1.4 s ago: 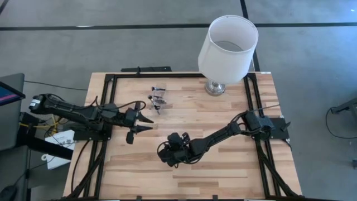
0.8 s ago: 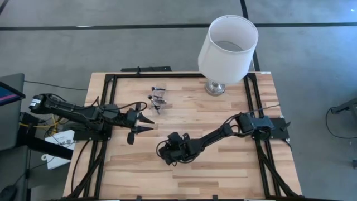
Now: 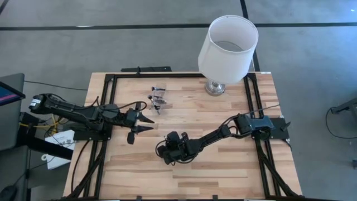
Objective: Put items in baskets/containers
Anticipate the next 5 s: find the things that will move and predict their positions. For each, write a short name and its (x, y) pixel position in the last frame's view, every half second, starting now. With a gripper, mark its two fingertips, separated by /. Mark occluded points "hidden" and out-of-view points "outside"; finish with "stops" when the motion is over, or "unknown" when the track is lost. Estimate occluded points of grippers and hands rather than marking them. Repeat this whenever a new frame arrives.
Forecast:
thin makeup brush: (170, 145) hidden hidden hidden (171, 147) (169, 143) (158, 136) (142, 132) (137, 129) stops
robot's left gripper: (154, 123)/(153, 128) (153, 128)/(152, 132) (151, 138)/(149, 142) (150, 138)/(149, 142) (150, 139)/(149, 143) (149, 143)/(147, 146) (151, 139)/(150, 143) (148, 134)/(146, 138) (147, 127)/(146, 131) stops
robot's right gripper: (168, 141)/(168, 141) (167, 134)/(167, 134) (165, 139)/(166, 139) (166, 144)/(170, 140) (170, 145)/(173, 142) (170, 141)/(170, 141) (149, 131)/(149, 131) (140, 128)/(140, 127) (136, 125)/(136, 125) stops

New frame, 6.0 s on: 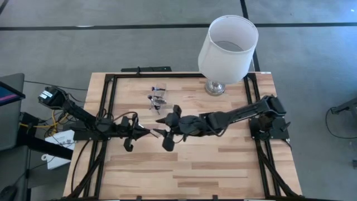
thin makeup brush: (148, 131) (149, 131) (149, 130) (149, 129) (149, 129) (150, 114) (156, 92) (157, 92) (153, 102) (155, 102) (156, 98)
robot's left gripper: (150, 132)/(150, 132) (151, 133)/(151, 133) (151, 130)/(151, 130) (151, 131)/(151, 131) (151, 133)/(151, 133) (152, 127)/(151, 130) (151, 121)/(151, 124) stops
robot's right gripper: (153, 128)/(155, 120) (143, 128)/(145, 122) (142, 127)/(143, 123) (140, 127)/(141, 123) (141, 128)/(141, 127) (142, 122)/(142, 122) (150, 87)/(150, 87) (154, 88)/(154, 87) (150, 101)/(150, 100) (151, 99)/(151, 98) (152, 96)/(152, 95)

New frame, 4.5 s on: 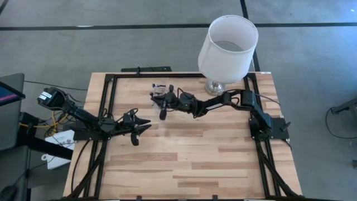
robot's left gripper: (151, 122)/(151, 125) (151, 122)/(151, 125) (151, 122)/(151, 125) (151, 122)/(151, 125) (149, 121)/(149, 124) (140, 114)/(140, 117) (138, 109)/(139, 112) (137, 109)/(138, 112) (140, 122)/(140, 126) (144, 128)/(144, 132) (145, 128)/(144, 132)
robot's right gripper: (151, 98)/(151, 98) (152, 95)/(152, 95) (154, 94)/(154, 94) (154, 98)/(155, 96) (156, 100)/(157, 95) (198, 111)/(198, 107) (213, 119)/(213, 114) (217, 119)/(217, 115) stops

